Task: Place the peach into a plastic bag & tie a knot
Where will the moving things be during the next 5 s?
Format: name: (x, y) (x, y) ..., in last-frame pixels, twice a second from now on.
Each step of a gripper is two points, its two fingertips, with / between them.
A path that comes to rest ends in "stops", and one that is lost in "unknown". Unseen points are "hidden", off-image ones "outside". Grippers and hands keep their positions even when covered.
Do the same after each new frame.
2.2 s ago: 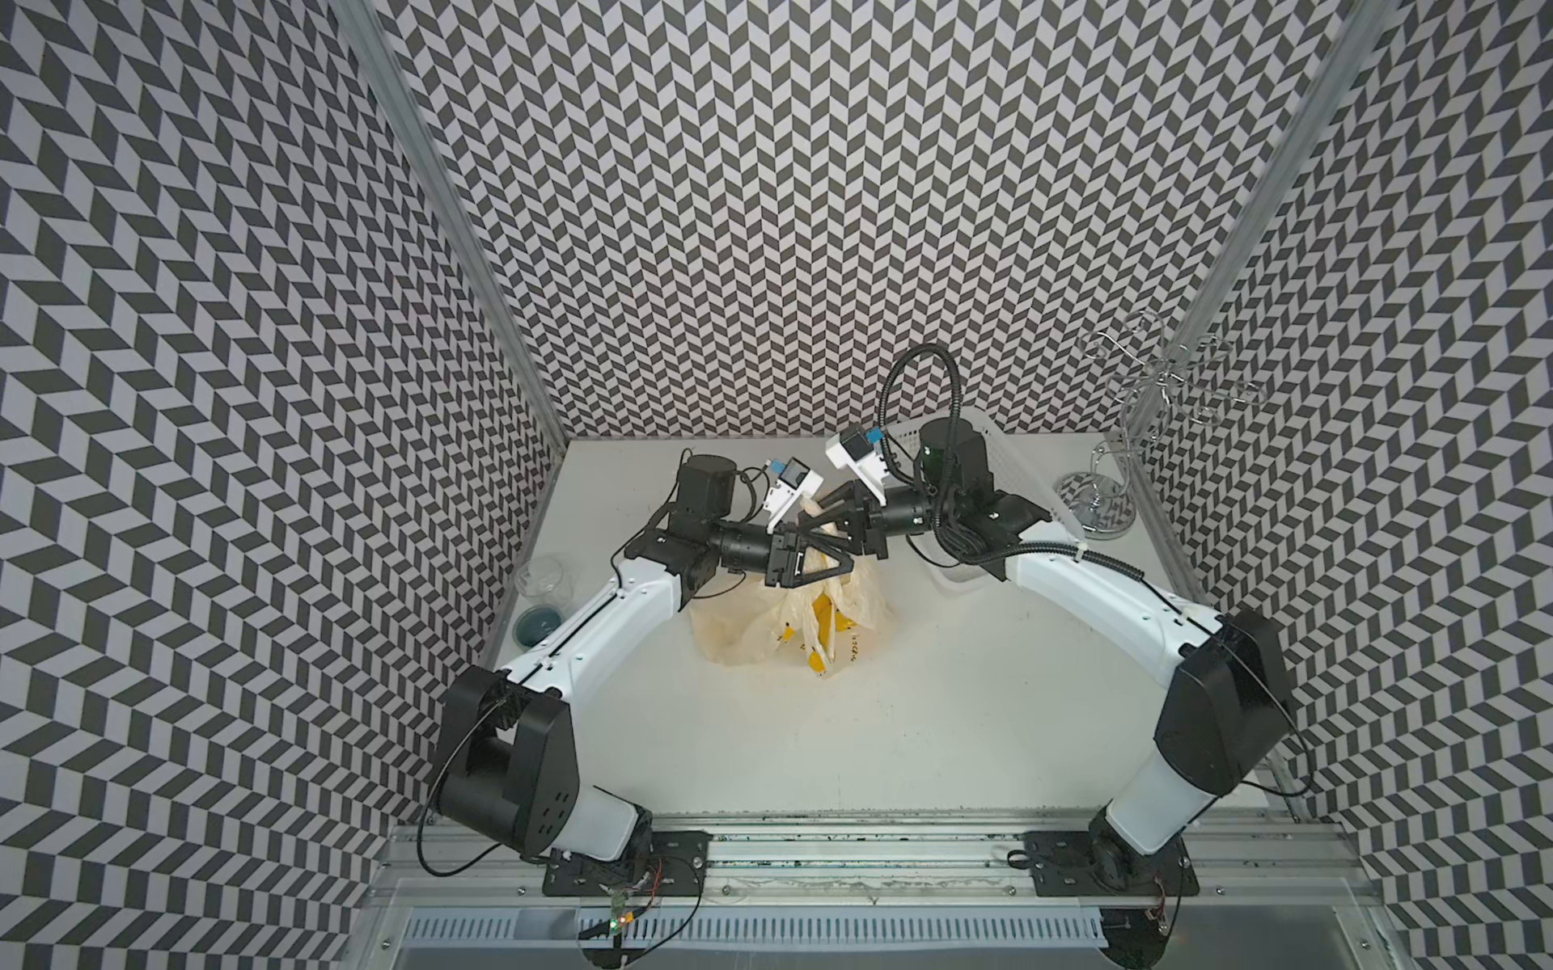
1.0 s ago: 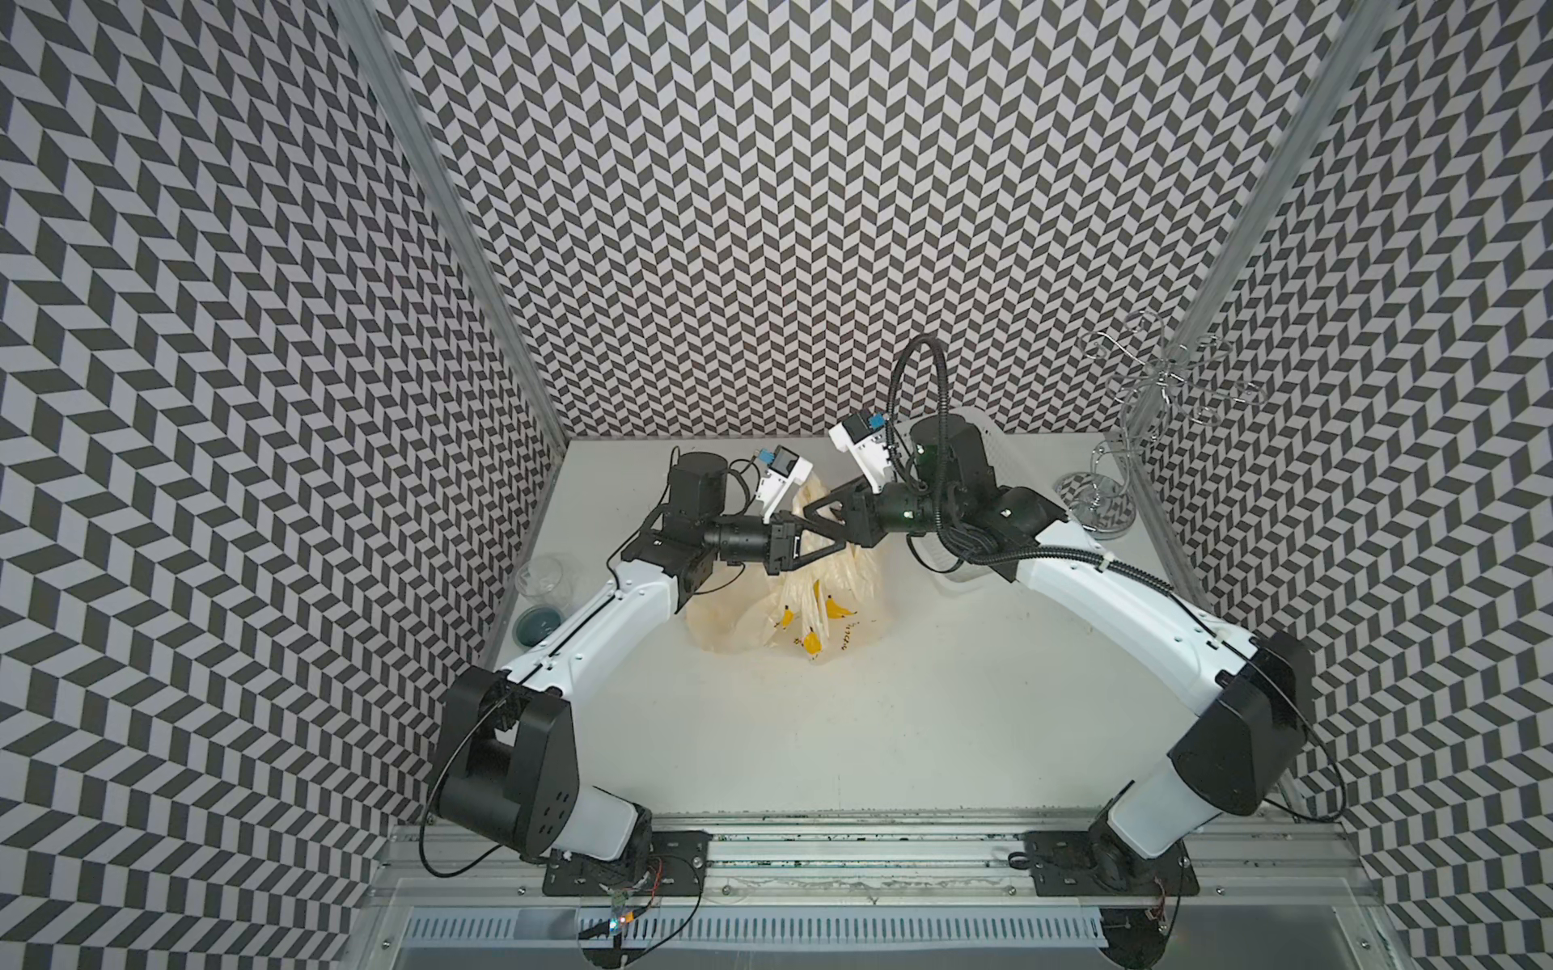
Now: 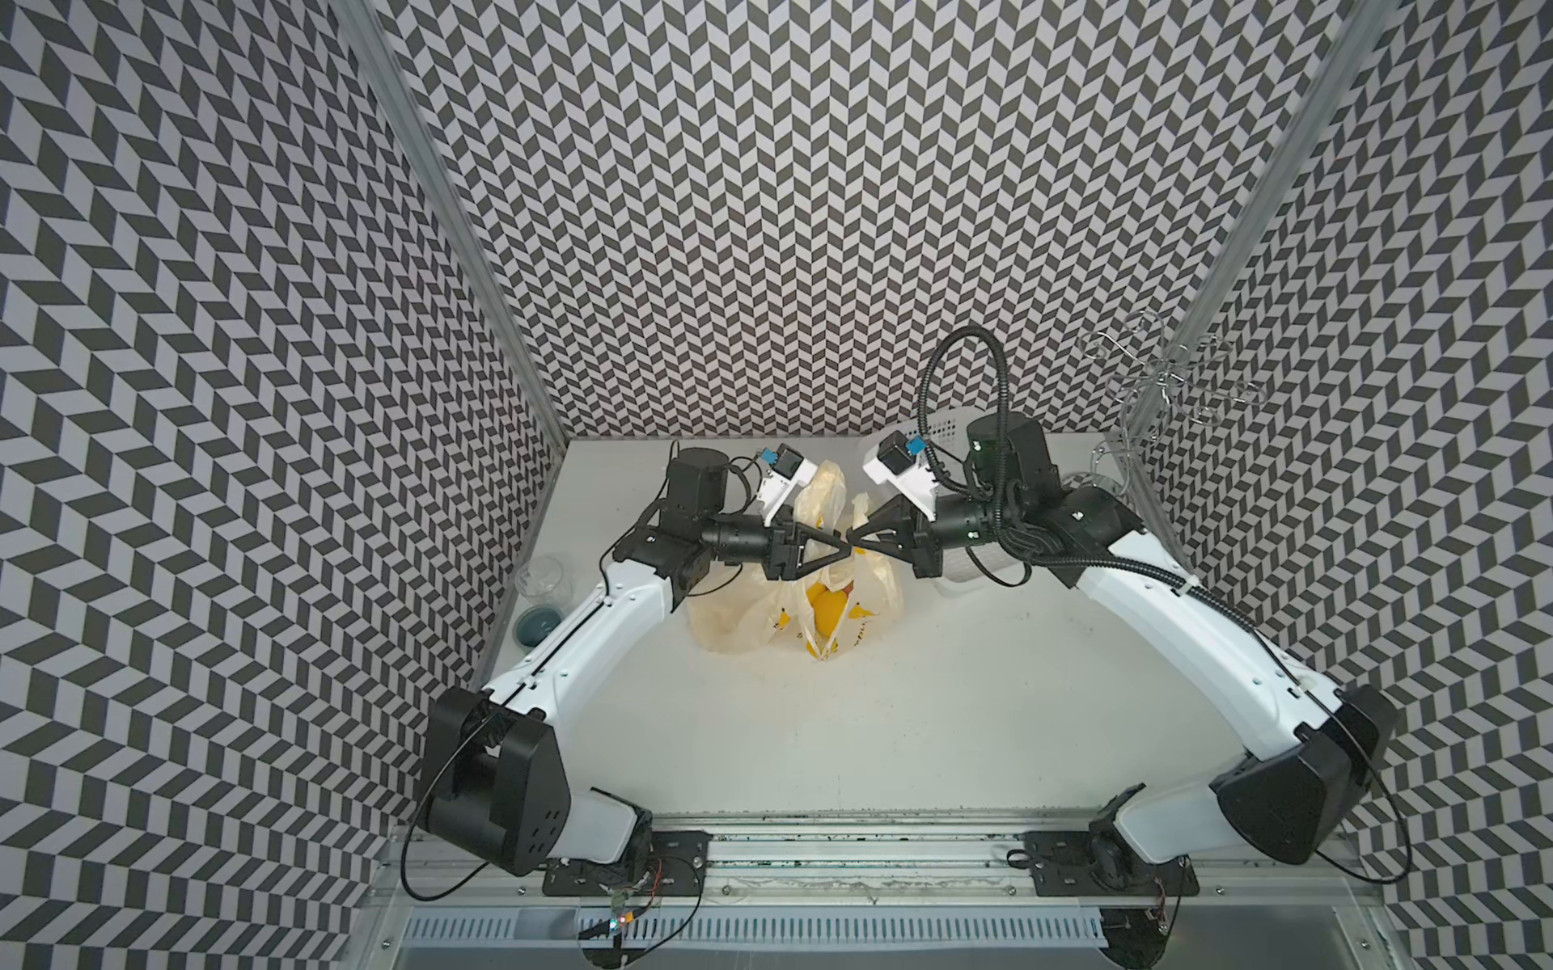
robot's left gripper: (841, 538)/(851, 551) (845, 555)/(854, 580) (847, 515)/(860, 542) (830, 483)/(849, 505) (835, 519)/(845, 541) (831, 511)/(834, 518) (848, 519)/(850, 526) (848, 520)/(849, 524) (848, 519)/(850, 523) (845, 515)/(849, 524) (805, 491)/(822, 511)
robot's right gripper: (847, 540)/(847, 538) (851, 549)/(851, 547) (836, 504)/(836, 502) (811, 485)/(811, 484) (804, 523)/(803, 522) (849, 488)/(847, 483) (826, 445)/(848, 439) (827, 471)/(847, 463) (811, 466)/(831, 457) (813, 467)/(815, 466) (822, 450)/(823, 449)

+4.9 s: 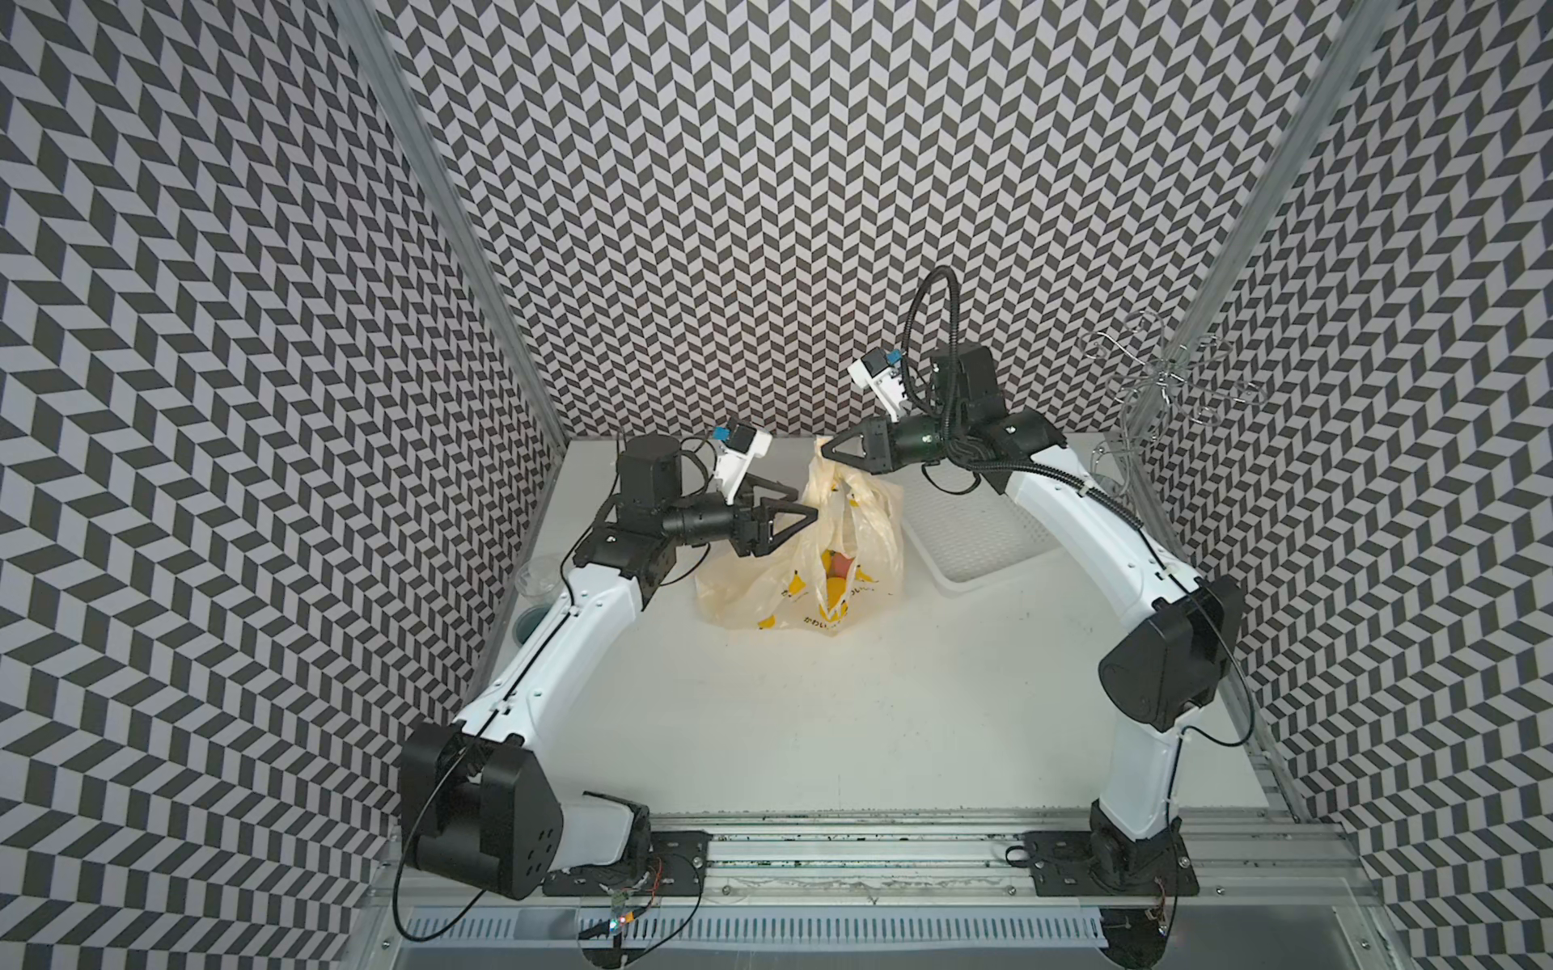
banana-print plastic bag: (811, 558) (806, 563) (808, 563) (812, 557) (838, 579) (837, 567) (833, 553) (832, 549) (831, 549) (838, 550) (859, 550)
robot's left gripper: (801, 496)/(818, 515) (862, 496)/(882, 513) (849, 500)/(849, 500) (821, 483)/(821, 483) (820, 477)/(821, 477) (818, 472)/(818, 472) (827, 461)/(827, 461) (838, 457)/(840, 457) (848, 468)/(850, 469) (750, 420)/(776, 432) (737, 470)/(762, 480)
robot's right gripper: (823, 450)/(823, 450) (818, 454)/(819, 454) (819, 453)/(820, 453) (841, 455)/(842, 456) (833, 476)/(834, 475) (816, 461)/(817, 460) (797, 445)/(809, 445) (866, 482)/(907, 455) (814, 504)/(852, 474) (867, 476)/(869, 474) (911, 491)/(912, 489)

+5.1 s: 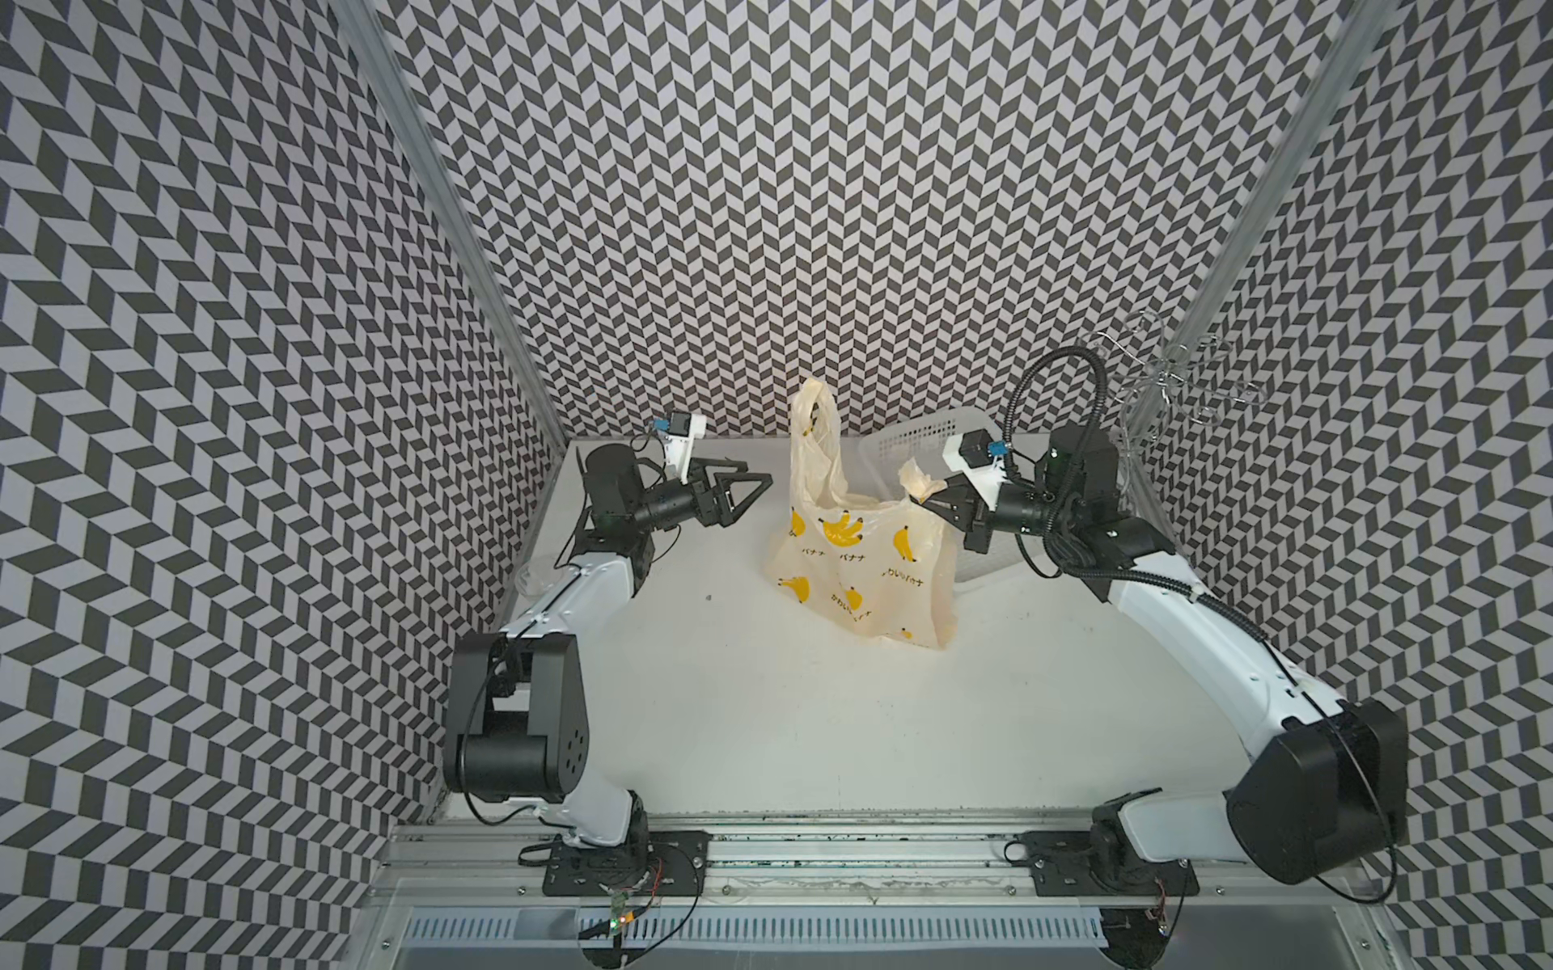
banana-print plastic bag: (861, 550) (859, 558) (859, 555) (854, 553) (834, 575) stops
robot's left gripper: (747, 466)/(770, 479) (786, 446)/(792, 482) (831, 449)/(823, 488) (828, 471)/(828, 472) (837, 479)/(837, 479) (860, 515)/(862, 518) (856, 515)/(860, 529) (832, 489)/(841, 504) (859, 503)/(866, 524) (854, 493)/(857, 518) (865, 484)/(868, 508)
robot's right gripper: (910, 497)/(911, 494) (906, 512)/(907, 509) (906, 516)/(906, 513) (907, 505)/(908, 502) (868, 504)/(869, 501) (842, 502)/(843, 499) (845, 502)/(846, 499) (854, 496)/(855, 494) (846, 501)/(847, 497) (840, 506)/(842, 496) (833, 513)/(835, 505)

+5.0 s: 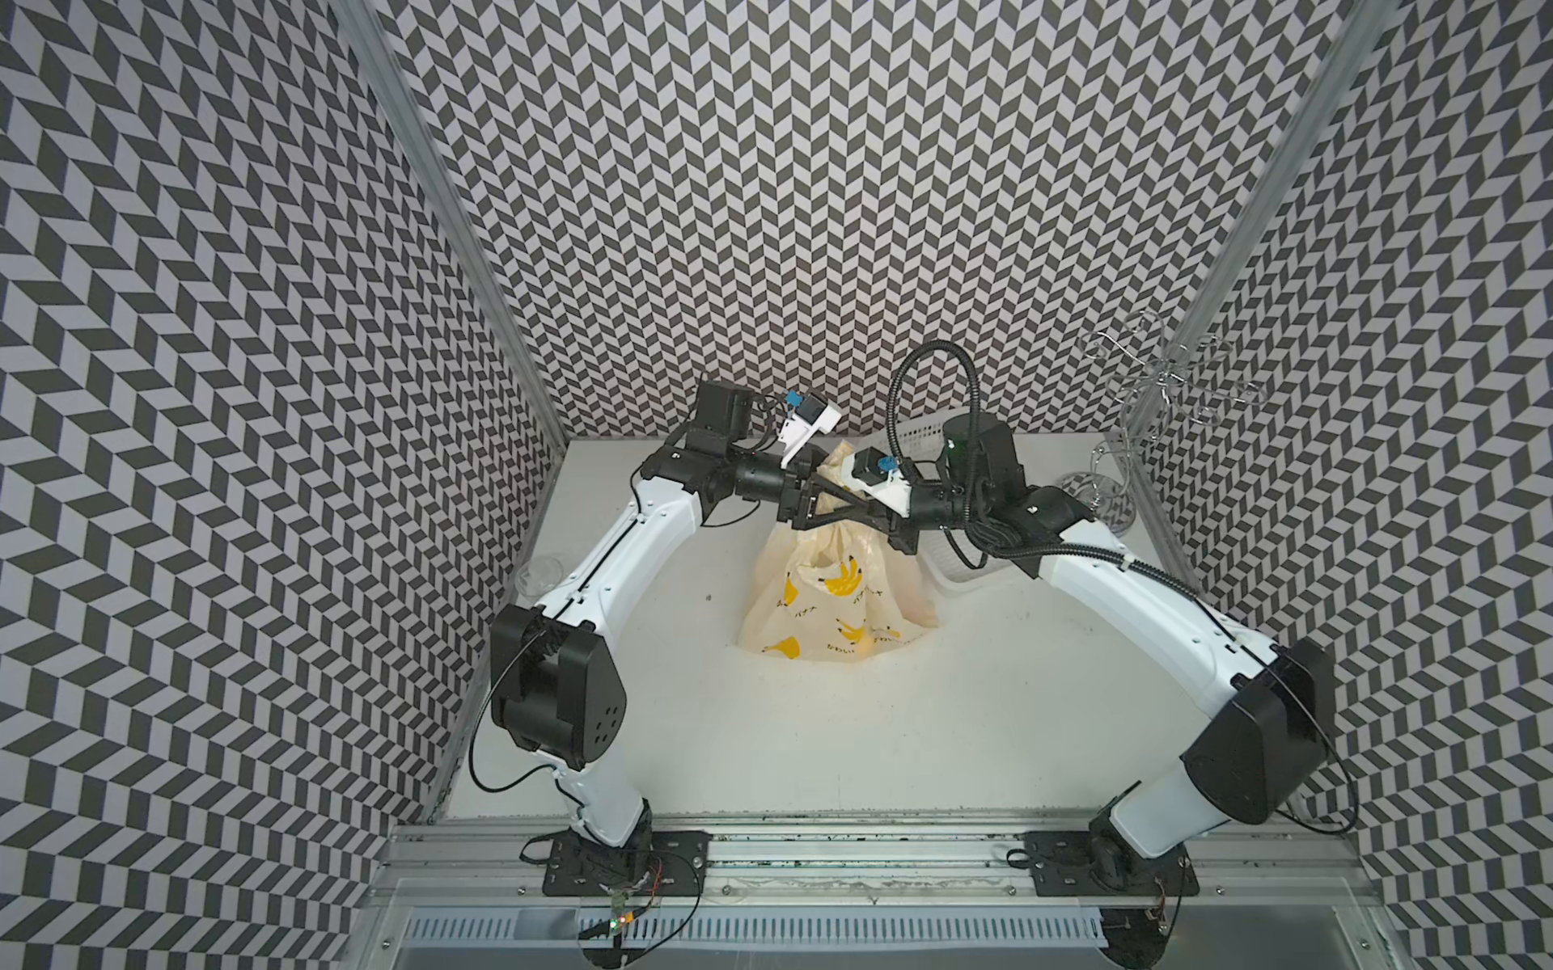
robot's left gripper: (865, 484)/(868, 508) (865, 481)/(865, 485) (849, 482)/(850, 489) (861, 497)/(862, 505) (861, 497)/(862, 505) (861, 499)/(862, 503) (861, 500)/(861, 504) (839, 501)/(842, 508) (845, 487)/(845, 487) stops
robot's right gripper: (833, 514)/(835, 506) (834, 542)/(842, 499) (884, 428)/(902, 415) (842, 443)/(862, 439) (836, 456)/(853, 452) (836, 458)/(850, 454) (829, 465)/(840, 461) (858, 436)/(859, 436) (842, 485)/(843, 485) (833, 519)/(834, 518) (851, 459)/(852, 458)

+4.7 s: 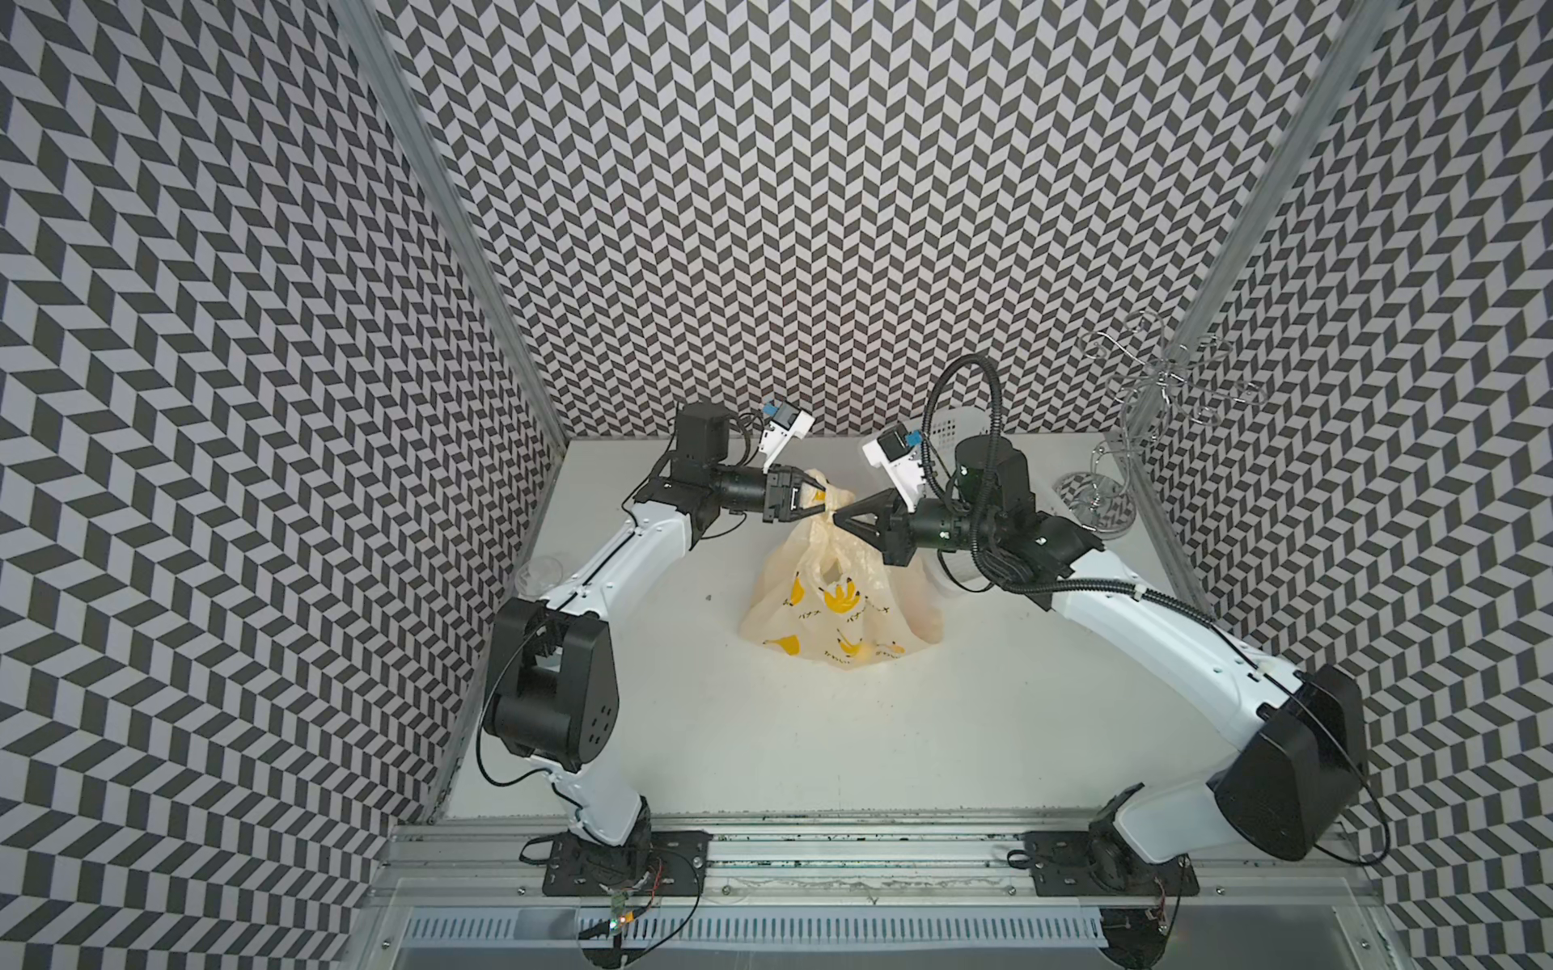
robot's left gripper: (844, 496)/(844, 496) (835, 491)/(836, 492) (836, 488)/(836, 488) (824, 506)/(824, 507) (825, 513)/(825, 514) (834, 526)/(834, 527) (836, 516)/(836, 517) (838, 514)/(839, 515) (839, 516)/(839, 517) (840, 500)/(840, 500) (843, 504)/(843, 504)
robot's right gripper: (833, 520)/(834, 519) (851, 453)/(852, 453) (827, 535)/(828, 534) (825, 560)/(834, 551) (877, 499)/(899, 482) (836, 541)/(858, 521) (825, 531)/(854, 518) (819, 538)/(846, 525) (827, 542)/(844, 533) (845, 517)/(847, 516) (846, 529)/(850, 525)

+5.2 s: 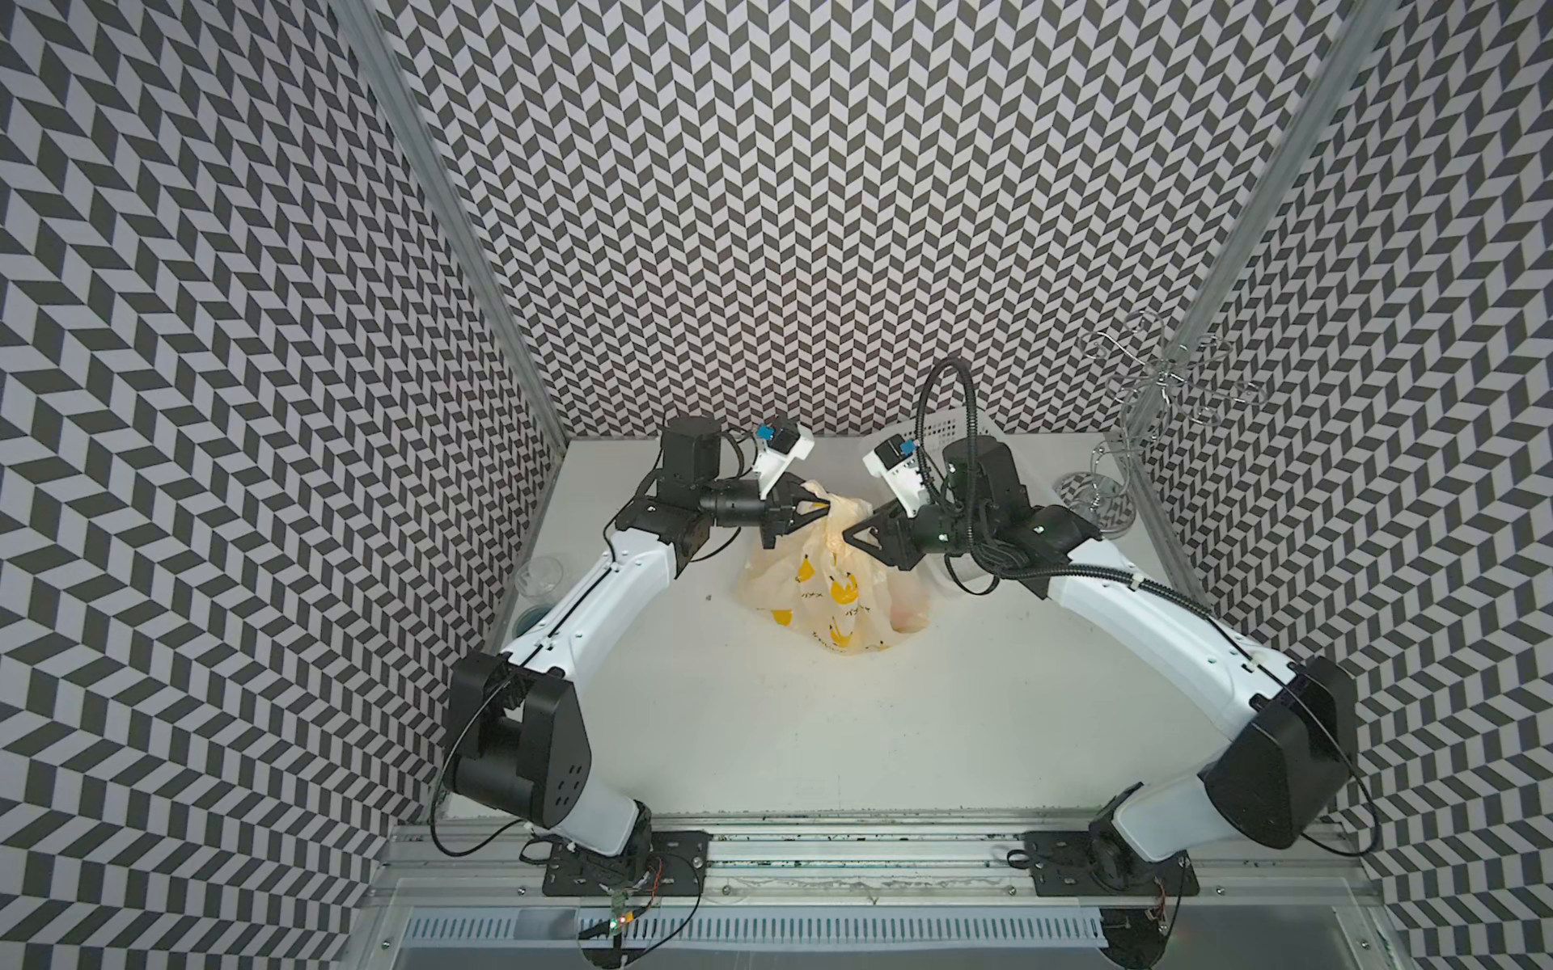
robot's left gripper: (842, 503)/(842, 504) (843, 504)/(843, 505) (842, 501)/(843, 502) (793, 497)/(810, 524) (835, 528)/(835, 528) (841, 526)/(841, 526) (825, 530)/(830, 546) (809, 460)/(817, 467) (821, 483)/(830, 488) (840, 570)/(850, 572) (847, 599)/(852, 601)
robot's right gripper: (842, 537)/(854, 528) (827, 546)/(839, 537) (847, 527)/(849, 526) (856, 538)/(858, 537) (856, 540)/(857, 539) (866, 513)/(868, 512) (886, 541)/(887, 539) (865, 535)/(866, 533) (859, 553)/(860, 552) (848, 589)/(849, 588) (851, 582)/(852, 580)

